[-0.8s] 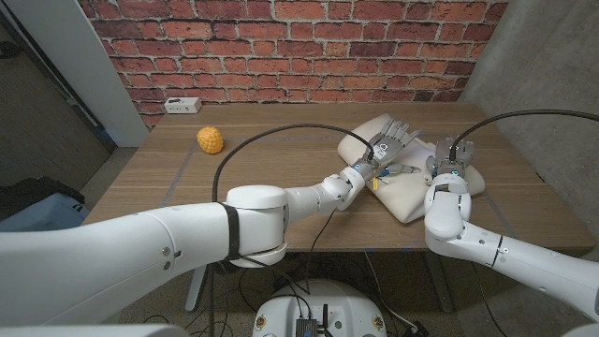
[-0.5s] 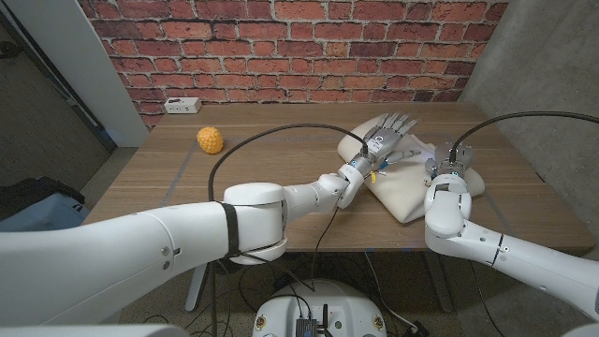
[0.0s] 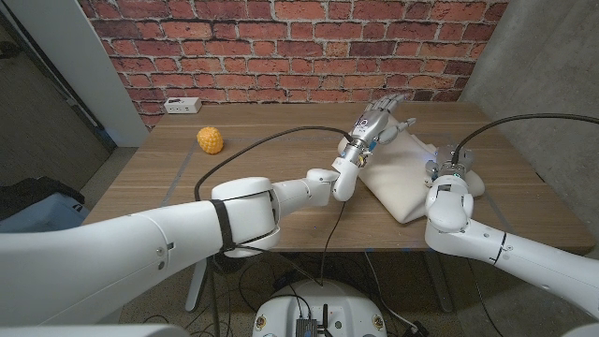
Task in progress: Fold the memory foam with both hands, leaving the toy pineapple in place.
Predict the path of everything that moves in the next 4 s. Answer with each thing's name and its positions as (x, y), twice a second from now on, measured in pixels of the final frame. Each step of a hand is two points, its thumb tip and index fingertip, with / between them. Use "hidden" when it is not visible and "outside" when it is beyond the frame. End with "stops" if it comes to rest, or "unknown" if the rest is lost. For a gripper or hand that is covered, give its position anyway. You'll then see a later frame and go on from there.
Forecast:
cream memory foam: (408, 168) (408, 168) (406, 167) (403, 164) (399, 161) (396, 157) (391, 154) (388, 152) (385, 151)
left robot hand: (415, 120)/(404, 95) (386, 112)/(375, 94) (376, 96)/(364, 86) (365, 90)/(354, 83) (355, 89)/(345, 84) (345, 89)/(337, 85) (335, 90)/(328, 85) (325, 89)/(319, 85) (313, 88)/(309, 84)
right robot hand: (430, 166)/(441, 147) (431, 167)/(442, 149) (431, 165)/(441, 149) (434, 161)/(441, 144) (439, 156)/(442, 136) (444, 150)/(443, 129) (445, 141)/(447, 115) (442, 131)/(451, 102) (438, 121)/(452, 93)

